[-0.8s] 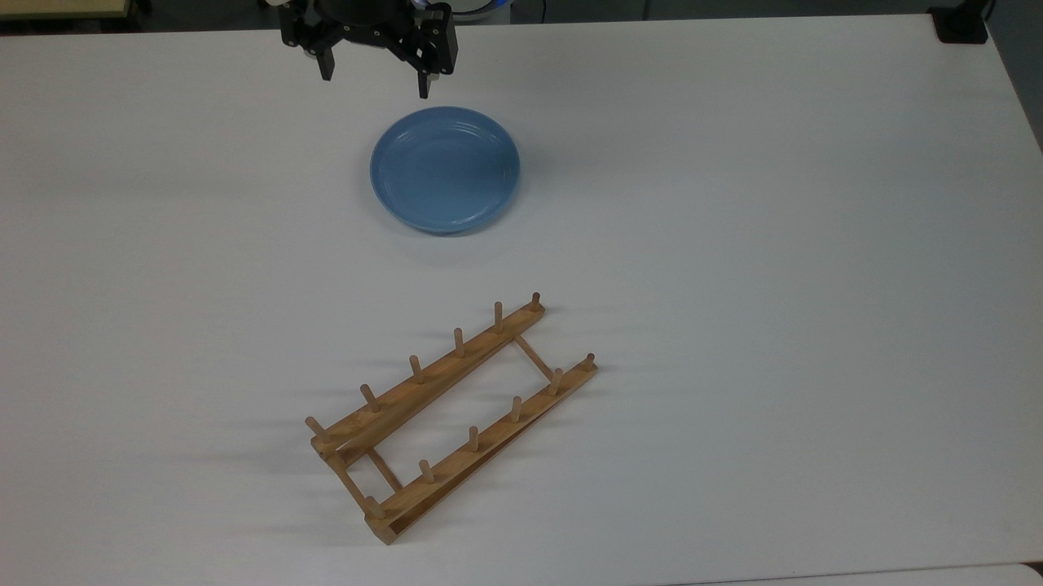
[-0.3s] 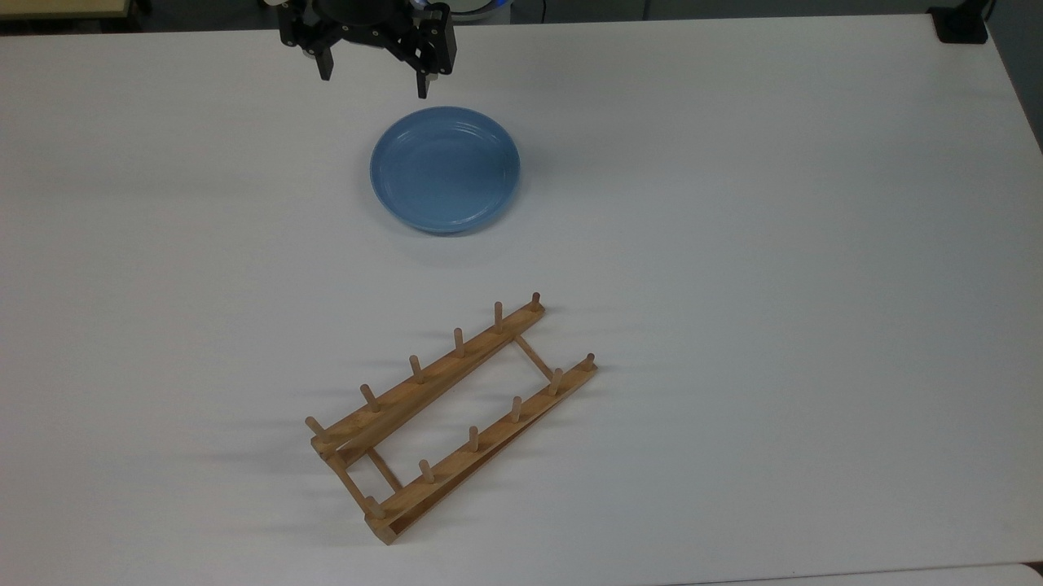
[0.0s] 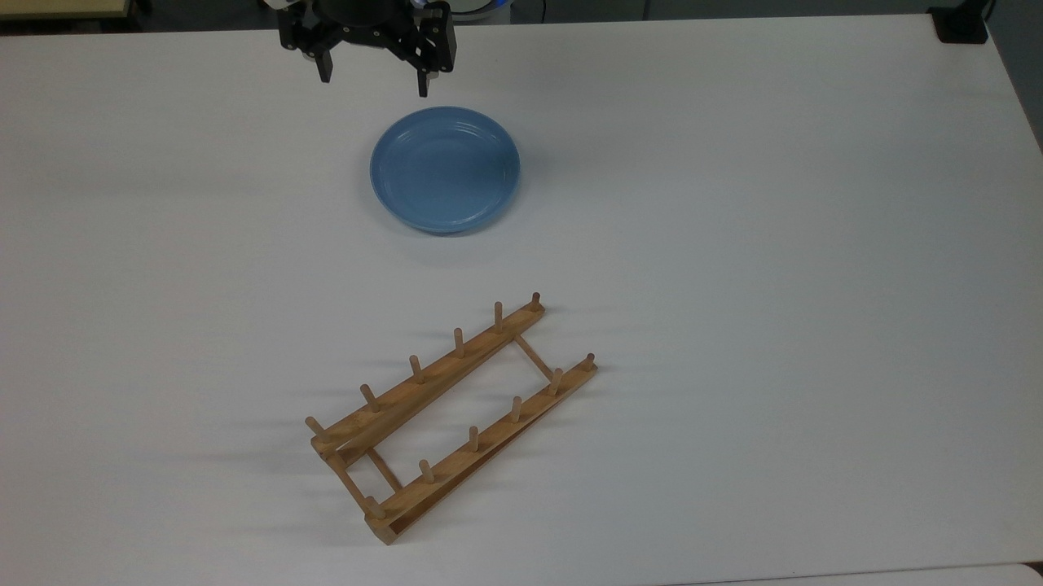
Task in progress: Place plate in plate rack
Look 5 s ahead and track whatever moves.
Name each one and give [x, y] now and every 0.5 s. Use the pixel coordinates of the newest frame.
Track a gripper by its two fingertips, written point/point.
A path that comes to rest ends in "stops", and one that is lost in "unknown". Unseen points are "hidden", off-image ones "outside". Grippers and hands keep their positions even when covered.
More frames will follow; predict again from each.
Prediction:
blue plate: [445, 169] [445, 169] [445, 169] [445, 169] [443, 170] [438, 174] [433, 177] [432, 177] [432, 177] [422, 182] [412, 166]
black two-finger gripper: [324, 81]/[424, 96] [323, 115]/[410, 105] [326, 152]/[398, 120] [353, 199]/[396, 180] [363, 207]/[386, 198] [362, 205]/[373, 201] [353, 203]/[372, 195] [347, 207]/[378, 194] [356, 210]/[374, 203] [347, 204]/[357, 200] [321, 176]/[333, 174]

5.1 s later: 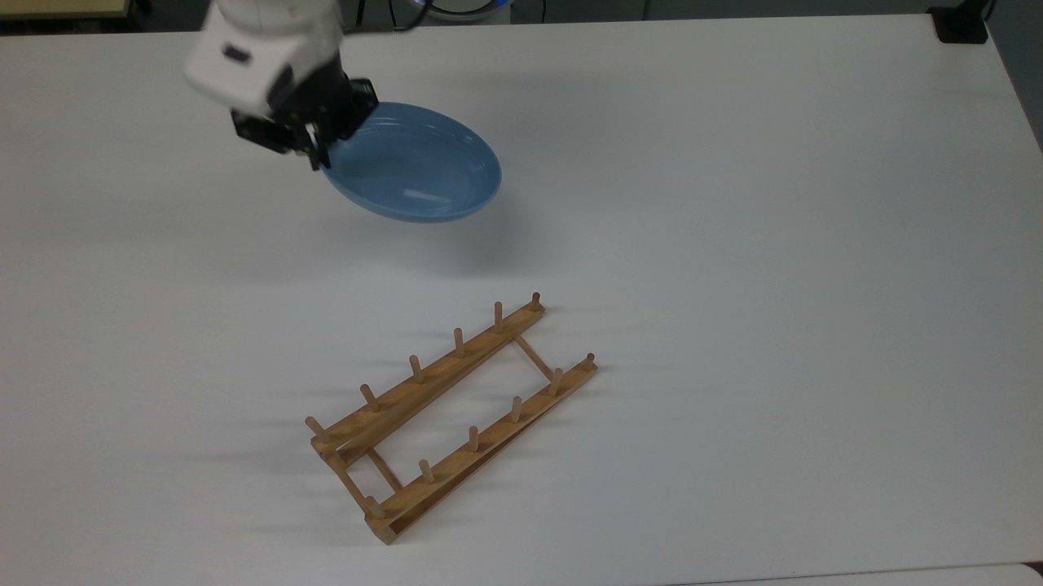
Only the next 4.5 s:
blue plate: [411, 161] [358, 241] [347, 309] [368, 359] [371, 379] [373, 398] [399, 406] [408, 406] stops
black two-finger gripper: [315, 169]/[328, 168] [248, 199]/[264, 201] [241, 242]/[258, 246] [269, 287]/[286, 289] [276, 306]/[294, 307] [279, 320]/[299, 319] [313, 330]/[333, 329] [327, 333]/[350, 345] [317, 312]/[385, 345] [332, 267]/[430, 311]

